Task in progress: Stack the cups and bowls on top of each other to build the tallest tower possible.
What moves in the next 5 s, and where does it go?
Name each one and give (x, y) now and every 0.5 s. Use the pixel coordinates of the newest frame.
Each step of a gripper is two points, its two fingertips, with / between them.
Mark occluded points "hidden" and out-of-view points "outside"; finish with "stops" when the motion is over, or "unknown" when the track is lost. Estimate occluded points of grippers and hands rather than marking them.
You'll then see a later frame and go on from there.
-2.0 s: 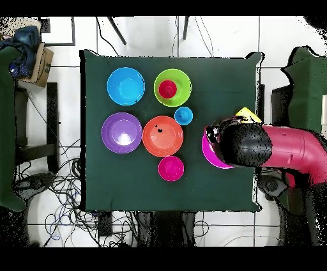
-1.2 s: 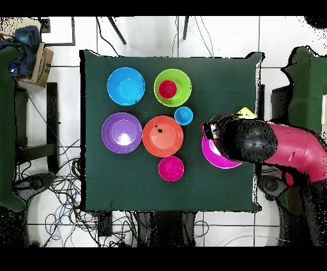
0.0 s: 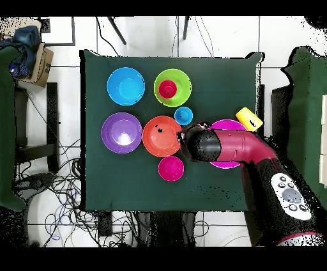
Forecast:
gripper: (186, 131)/(196, 126) (191, 139)/(200, 134) (203, 144)/(213, 140) (202, 143)/(211, 139) (191, 148)/(200, 144) (189, 155)/(197, 151) (191, 157)/(200, 153) (191, 157)/(200, 153) (193, 155)/(202, 151) (198, 152)/(206, 148) (198, 152)/(206, 148)

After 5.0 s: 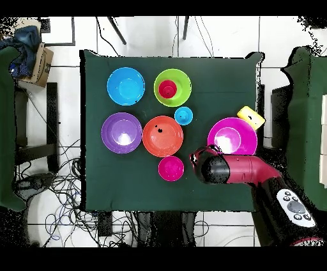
large magenta bowl: (232, 142) (232, 142) (232, 142) (231, 143) (226, 145) (224, 146) (224, 145) (225, 136) (226, 132) stops
gripper: (198, 152)/(207, 148) (200, 152)/(209, 148) (206, 154)/(215, 150) (201, 157)/(210, 153) (198, 159)/(206, 155) (197, 161)/(205, 156) (200, 161)/(208, 157) (208, 157)/(217, 153) (211, 153)/(220, 149) (206, 146)/(215, 142) (203, 141)/(212, 137)

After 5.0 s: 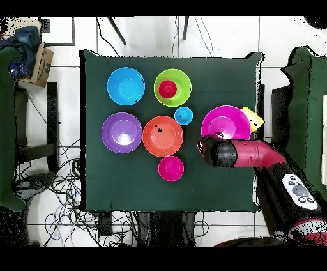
large magenta bowl: (225, 130) (226, 129) (228, 128) (233, 127) (238, 126) (236, 124) (224, 110) (214, 97) (210, 91) (205, 96) (199, 102)
yellow cup: (250, 120) (252, 119) (255, 115) (258, 114) (260, 113) (255, 113) hidden hidden hidden hidden hidden
gripper: (203, 140)/(212, 136) (206, 138)/(207, 137) (206, 137)/(208, 137) (213, 134)/(213, 134) (223, 133)/(223, 133) (219, 130)/(219, 130) (203, 118)/(203, 118) (191, 101)/(191, 101) (187, 95)/(187, 95) (182, 97)/(182, 97) (177, 103)/(177, 103)

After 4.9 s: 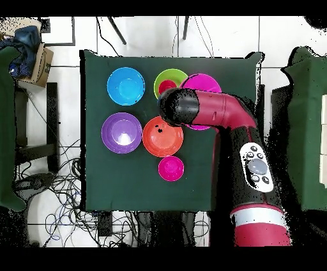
large magenta bowl: (200, 102) (195, 103) (196, 104) (197, 105) (194, 101) (190, 95) (188, 91) (193, 90) (192, 89) (190, 89) (189, 86)
gripper: (178, 102)/(178, 102) (173, 107)/(173, 107) (176, 108)/(176, 108) (176, 106)/(176, 106) (174, 101)/(174, 101) (165, 96)/(165, 96) (167, 92)/(167, 92) (171, 90)/(171, 90) (172, 88)/(172, 88) (170, 88)/(170, 88) (167, 83)/(167, 83)

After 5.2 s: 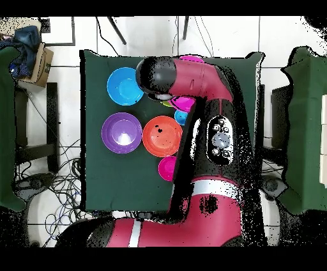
large magenta bowl: (189, 84) (191, 83) (191, 84) (186, 85) (181, 87) (180, 87) (184, 87) (184, 87) (185, 87) (185, 87) (184, 85)
gripper: (167, 82)/(167, 82) (167, 80)/(167, 80) (171, 82)/(171, 82) (165, 84)/(165, 84) (159, 87)/(159, 87) (159, 87)/(159, 87) (153, 86)/(164, 85) (153, 86)/(164, 85) (153, 86)/(164, 85) (156, 86)/(163, 85) (161, 83)/(161, 83)

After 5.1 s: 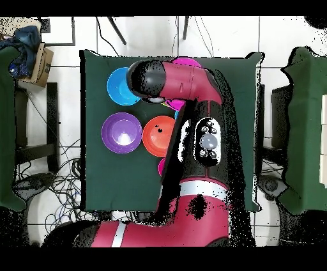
large magenta bowl: (183, 84) (183, 84) (183, 83) (183, 83) (182, 84) (178, 84) (172, 83) (166, 83) (156, 82) (155, 72) (151, 52)
gripper: (161, 83)/(161, 83) (162, 82)/(162, 82) (161, 82)/(161, 82) (161, 82)/(161, 82) (160, 82)/(160, 82) (156, 81)/(156, 81) (150, 80)/(150, 80) (147, 81)/(152, 80) (141, 82)/(152, 81) (140, 82)/(152, 81) (142, 84)/(154, 83)

